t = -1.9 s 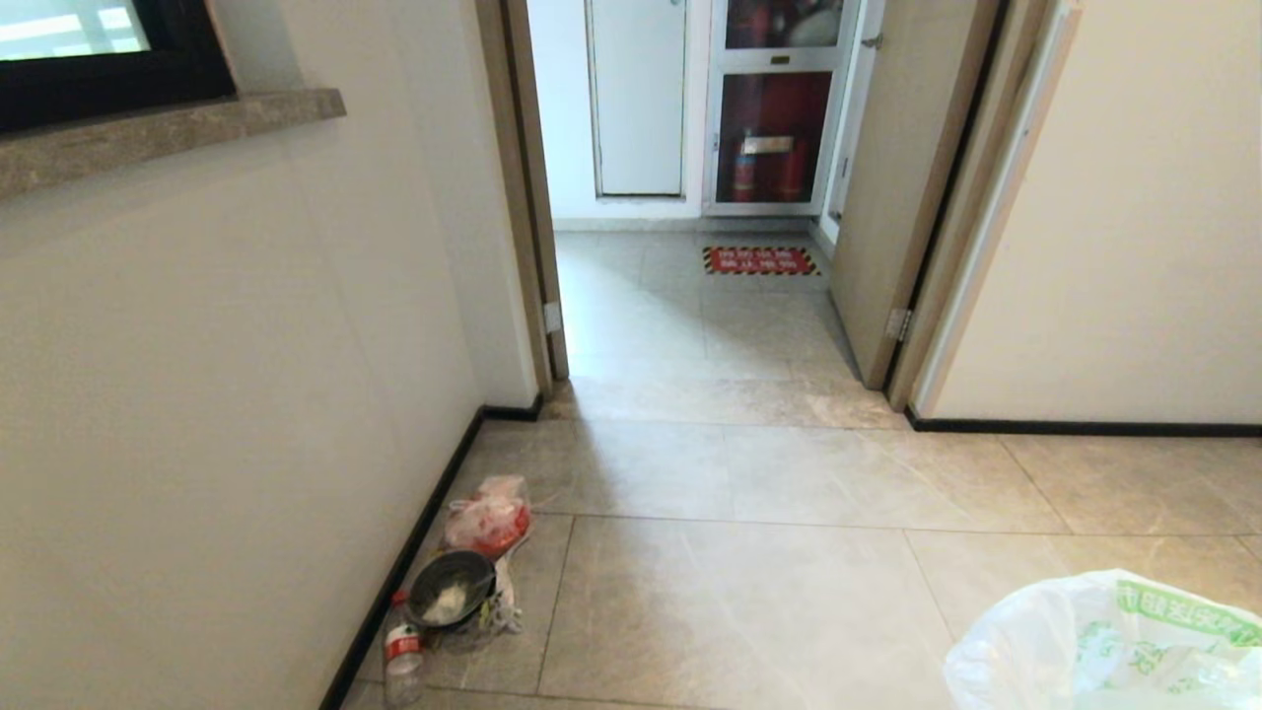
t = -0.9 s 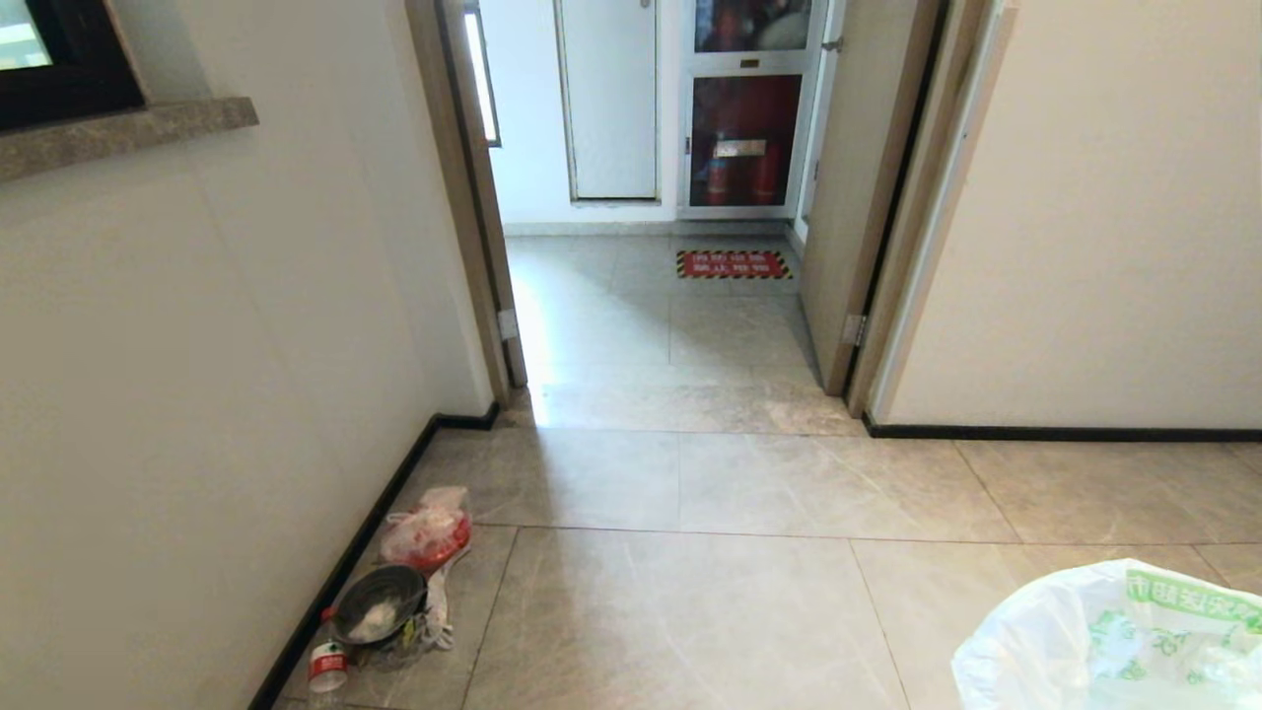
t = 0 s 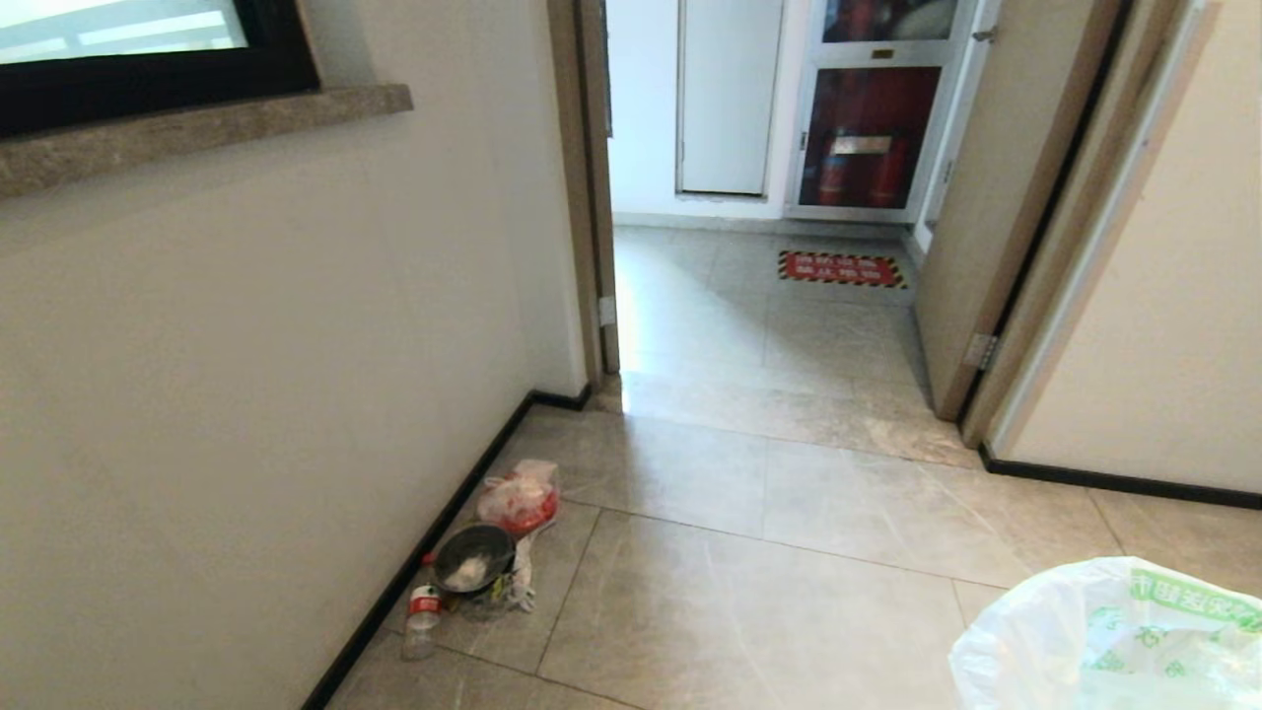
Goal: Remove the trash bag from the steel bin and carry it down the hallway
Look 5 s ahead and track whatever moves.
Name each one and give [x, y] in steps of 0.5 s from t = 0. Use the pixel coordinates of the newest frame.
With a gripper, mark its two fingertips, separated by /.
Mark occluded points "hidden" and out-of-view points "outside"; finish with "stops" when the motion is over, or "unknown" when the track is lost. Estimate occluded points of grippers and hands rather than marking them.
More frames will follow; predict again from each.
white plastic bag with green print: [1124, 678] [1124, 680] [1122, 680] [1122, 682] [1122, 681] [1122, 679] [1122, 676] [1122, 674] [1120, 673] [1048, 559] [944, 467]
robot's right gripper: outside outside outside outside outside outside outside outside outside outside [985, 409]/[988, 409]

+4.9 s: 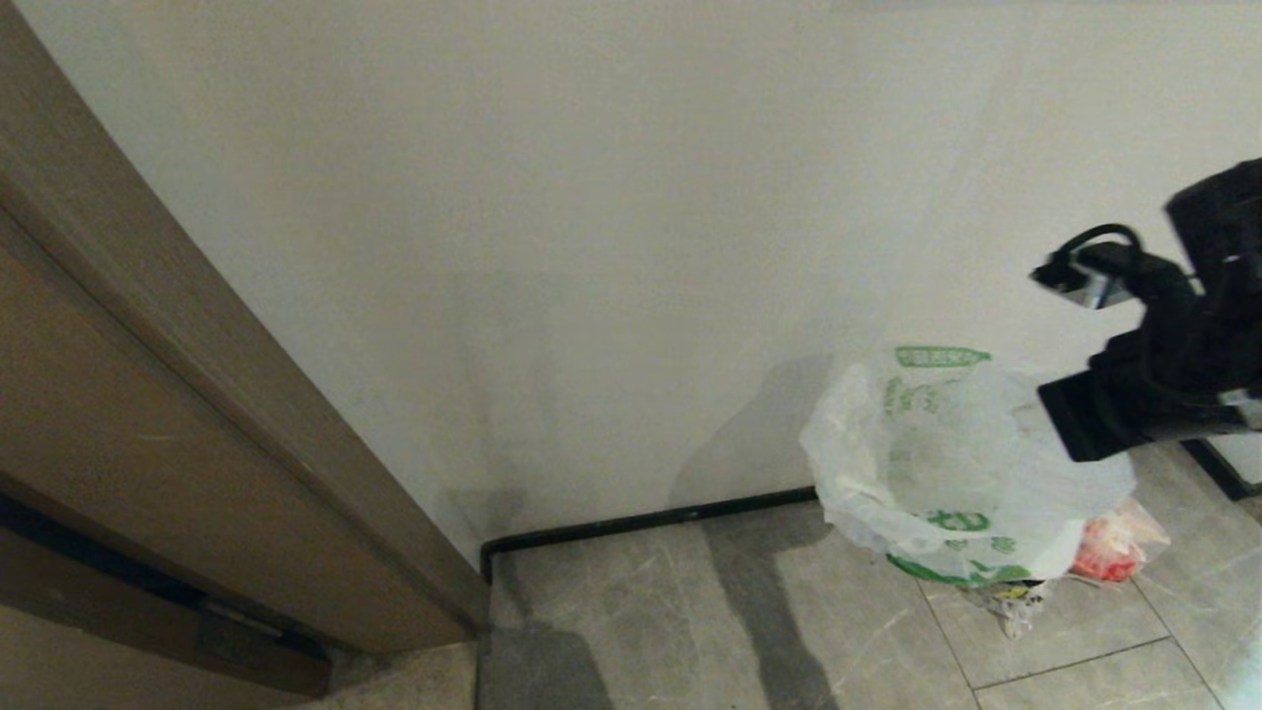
white plastic bag with green print: [964, 467] [820, 465] [787, 521] [798, 537] [799, 538] [799, 538] [799, 538] [799, 538] [797, 553] [795, 569] [794, 595]
robot's right gripper: [1017, 408]/[1019, 407] [874, 416]/[876, 415] [811, 432]/[845, 419] [839, 416]/[911, 399] [1136, 425]/[1139, 425] outside outside outside stops

